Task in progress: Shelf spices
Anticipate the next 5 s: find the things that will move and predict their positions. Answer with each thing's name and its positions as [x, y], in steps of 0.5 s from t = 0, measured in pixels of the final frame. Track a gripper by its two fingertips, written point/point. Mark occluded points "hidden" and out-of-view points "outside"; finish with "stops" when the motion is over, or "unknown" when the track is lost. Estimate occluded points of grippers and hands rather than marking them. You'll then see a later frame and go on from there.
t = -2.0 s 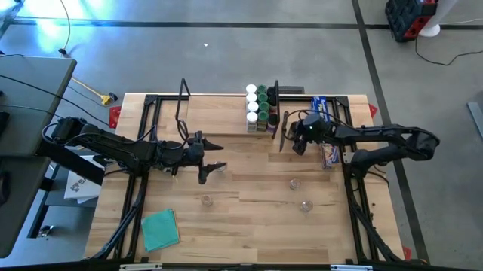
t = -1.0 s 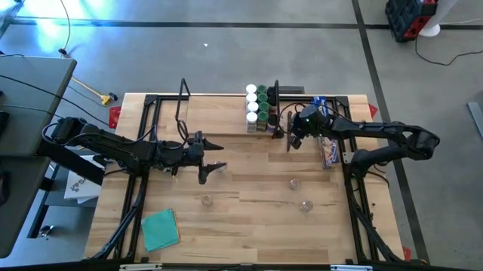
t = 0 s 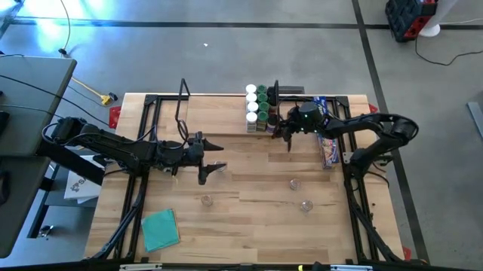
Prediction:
robot's right gripper: [278, 125]/[279, 123] [290, 126]/[291, 125] [285, 140]/[288, 135] [275, 138]/[275, 138] [266, 133]/[266, 133] [267, 126]/[267, 126] [267, 120]/[267, 120] [265, 115]/[265, 115] [295, 126]/[295, 126] [282, 128]/[282, 128] [279, 123]/[279, 123]

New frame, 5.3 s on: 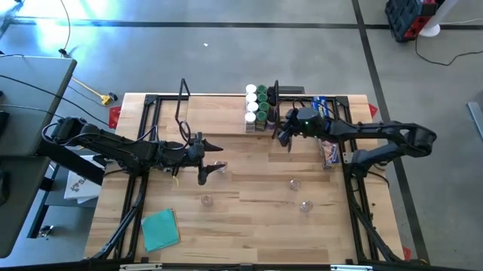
black-capped jar of green spice: [281, 128] [281, 128] [281, 128] [281, 128] [282, 128] [282, 129] [283, 130] [279, 143] [270, 164] [261, 177] [260, 178]
robot's left gripper: [223, 150]/[225, 164] [223, 150]/[225, 164] [223, 150]/[225, 164] [223, 149]/[225, 164] [223, 149]/[225, 164] [223, 148]/[225, 163] [223, 149]/[225, 163] [223, 149]/[225, 163] [223, 149]/[225, 163] [227, 161]/[227, 176] [245, 173]/[242, 186]
robot's right gripper: [275, 124]/[275, 124] [277, 120]/[277, 120] [273, 126]/[273, 126] [276, 121]/[276, 121] [282, 115]/[282, 115] [283, 136]/[285, 132] [280, 129]/[285, 124] [282, 145]/[286, 141] [273, 170]/[276, 166] [264, 176]/[266, 169] [269, 202]/[274, 192]

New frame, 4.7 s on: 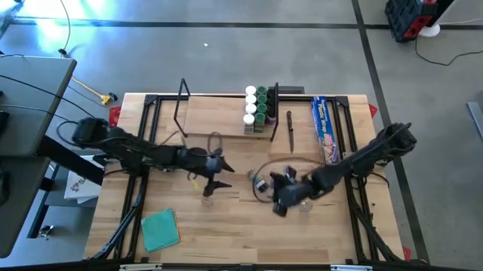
black-capped jar of green spice: [257, 181] [262, 176] [265, 168] [267, 166] hidden hidden hidden [252, 153] [248, 154] stops
small clear glass: hidden [296, 186] hidden hidden [294, 169] stops
robot's left gripper: [234, 171]/[231, 186] [249, 173]/[247, 186] [254, 171]/[252, 184] [243, 172]/[242, 187] [223, 160]/[226, 173] [234, 143]/[239, 157] [253, 148]/[256, 163] [256, 155]/[257, 164] [252, 154]/[253, 162] stops
robot's right gripper: [266, 194]/[269, 185] [268, 194]/[274, 185] [266, 178]/[273, 171] [269, 176]/[274, 169] [278, 148]/[281, 138] [268, 154]/[269, 144] [264, 158]/[265, 148] [262, 162]/[262, 151] [272, 148]/[274, 133] [256, 154]/[256, 139] [249, 160]/[249, 145]

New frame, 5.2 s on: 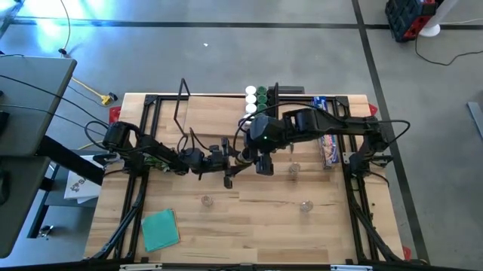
robot's left gripper: [251, 155]/[252, 164] [250, 154]/[252, 163] [243, 142]/[249, 157] [242, 143]/[248, 158] [243, 145]/[248, 160] stops
robot's right gripper: [248, 160]/[248, 145] [247, 159]/[247, 148] [267, 143]/[270, 134] [265, 136]/[267, 127] [265, 134]/[267, 125] [265, 130]/[268, 121] [264, 129]/[267, 120] [265, 127]/[268, 118] [266, 128]/[269, 119] [266, 128]/[269, 118] [268, 125]/[272, 114]

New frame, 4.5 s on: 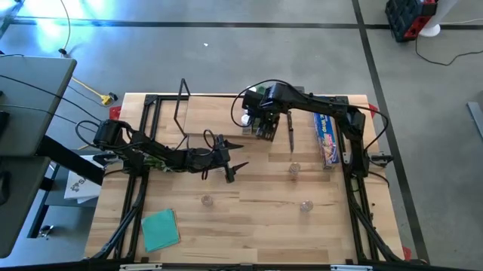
robot's left gripper: [244, 146]/[248, 162] [245, 147]/[249, 163] [234, 135]/[241, 149] [232, 134]/[239, 148] [232, 134]/[239, 149] [231, 134]/[238, 147] [226, 129]/[233, 139] [226, 125]/[231, 133] stops
robot's right gripper: [266, 128]/[269, 118] [268, 125]/[272, 114] [255, 117]/[256, 113] [258, 118]/[258, 118] [260, 119]/[260, 119] [258, 115]/[258, 115] [282, 109]/[282, 109] [294, 114]/[294, 114] [280, 115]/[280, 115] [279, 113]/[279, 113] [277, 105]/[277, 105]

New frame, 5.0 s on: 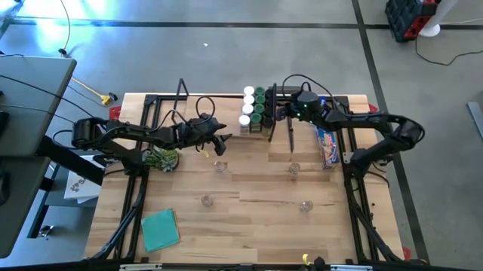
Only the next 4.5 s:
robot's right gripper: [277, 105]/[277, 105] [279, 105]/[279, 105] [278, 109]/[278, 109] [274, 107]/[274, 107] [278, 101]/[278, 101] [273, 100]/[273, 100] [272, 100]/[272, 100] [283, 118]/[283, 118] [272, 126]/[272, 126] [272, 125]/[272, 125]

